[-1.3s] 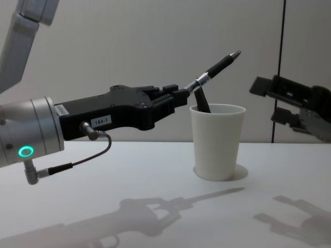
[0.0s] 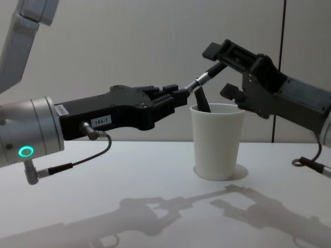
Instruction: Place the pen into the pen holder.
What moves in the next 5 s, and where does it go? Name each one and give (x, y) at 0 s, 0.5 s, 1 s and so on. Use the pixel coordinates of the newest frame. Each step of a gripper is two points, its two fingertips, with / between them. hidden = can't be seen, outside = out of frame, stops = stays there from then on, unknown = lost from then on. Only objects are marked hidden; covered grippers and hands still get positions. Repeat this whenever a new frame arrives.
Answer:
black and silver pen: (200, 81) (200, 81) (200, 81) (200, 81) (201, 82) (201, 83) (204, 75) (222, 55) (239, 43) (248, 46) (242, 64)
left gripper: (187, 95)/(183, 91) (187, 95)/(183, 91) (187, 95)/(183, 91) (188, 95)/(183, 91) (190, 97)/(176, 88) (200, 102)/(169, 87) (201, 103)/(167, 86) stops
right gripper: (206, 50)/(222, 90) (202, 51)/(216, 86) (199, 53)/(209, 81) (203, 62)/(208, 72) (203, 63)/(208, 72) (203, 63)/(208, 72) (207, 54)/(212, 64) (227, 33)/(231, 41) (241, 22)/(245, 28) (247, 24)/(250, 27) (239, 39)/(244, 41)

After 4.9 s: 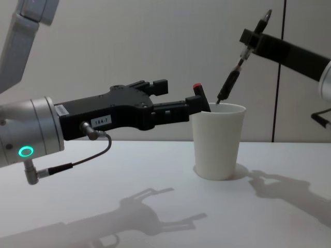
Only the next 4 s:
black and silver pen: (245, 56) (234, 96) (230, 112) (226, 128) (226, 131) stops
left gripper: (201, 103)/(167, 86) (201, 103)/(167, 86) (201, 103)/(167, 86) (201, 103)/(167, 86) (200, 104)/(165, 87) (192, 108)/(156, 91) (181, 114)/(141, 98) (167, 117)/(124, 100) (151, 117)/(105, 100)
right gripper: (242, 35)/(246, 37) (228, 53)/(235, 57) (226, 51)/(233, 56) (223, 49)/(232, 54) (234, 50)/(244, 56) (253, 70)/(274, 73) (274, 102)/(315, 99) (283, 115)/(330, 110) (284, 117)/(330, 112)

